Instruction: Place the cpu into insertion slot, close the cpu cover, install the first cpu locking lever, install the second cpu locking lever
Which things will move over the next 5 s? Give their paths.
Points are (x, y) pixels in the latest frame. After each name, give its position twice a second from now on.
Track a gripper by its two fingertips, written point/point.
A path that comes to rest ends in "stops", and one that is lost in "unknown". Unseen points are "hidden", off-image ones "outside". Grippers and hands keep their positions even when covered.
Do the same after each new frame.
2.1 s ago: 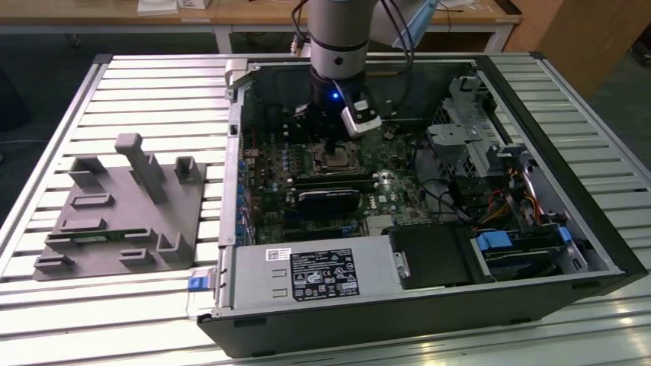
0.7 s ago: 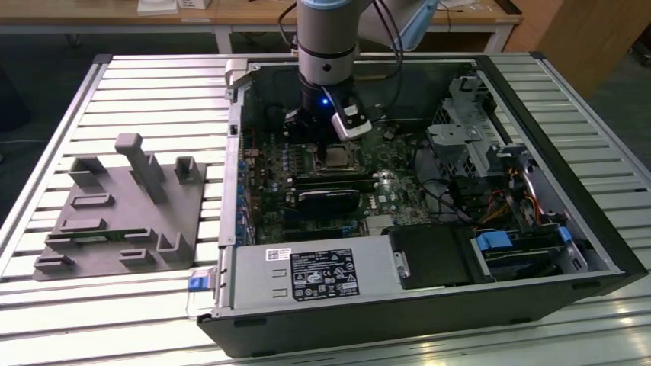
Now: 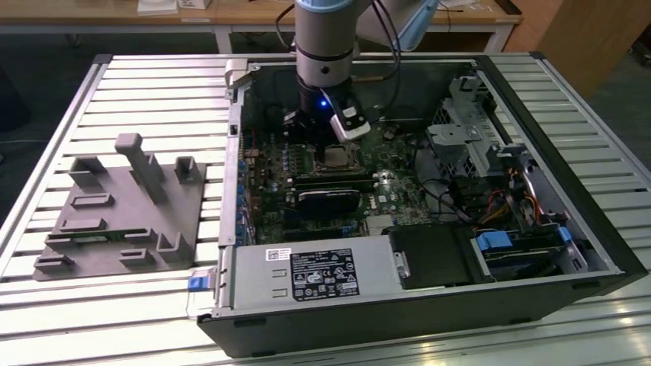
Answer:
gripper: (321, 161)/(320, 161) (322, 161)/(322, 161) (323, 161)/(323, 161) (323, 157)/(323, 157) (328, 157)/(327, 157) (336, 156)/(336, 156) (337, 153)/(337, 153) (338, 147)/(338, 147) stops

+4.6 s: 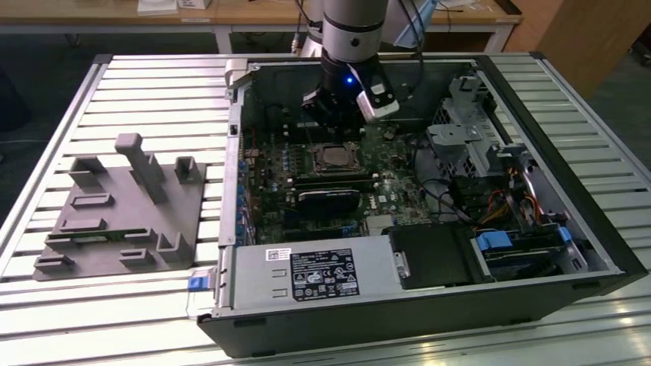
gripper: (338, 147)/(338, 147) (338, 147)/(338, 147) (333, 147)/(332, 147) (324, 148)/(324, 148) (318, 148)/(317, 148) (311, 148)/(311, 148) (304, 149)/(304, 149) (297, 149)/(297, 149) (296, 146)/(296, 146) (295, 139)/(295, 139) (294, 132)/(294, 132)

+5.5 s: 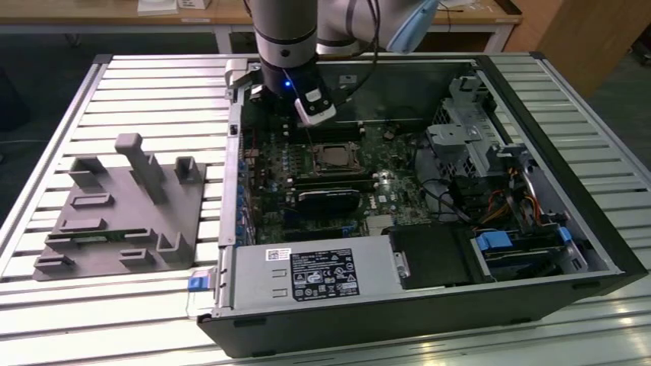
first metal CPU locking lever: (308, 135) (310, 134) (323, 135) (328, 137) stops
gripper: (294, 132)/(294, 132) (300, 131)/(300, 131) (312, 131)/(312, 131) (320, 130)/(320, 130) (321, 130)/(321, 130) (324, 132)/(324, 132) (326, 134)/(325, 134) (327, 136)/(327, 136) (334, 136)/(333, 136) stops

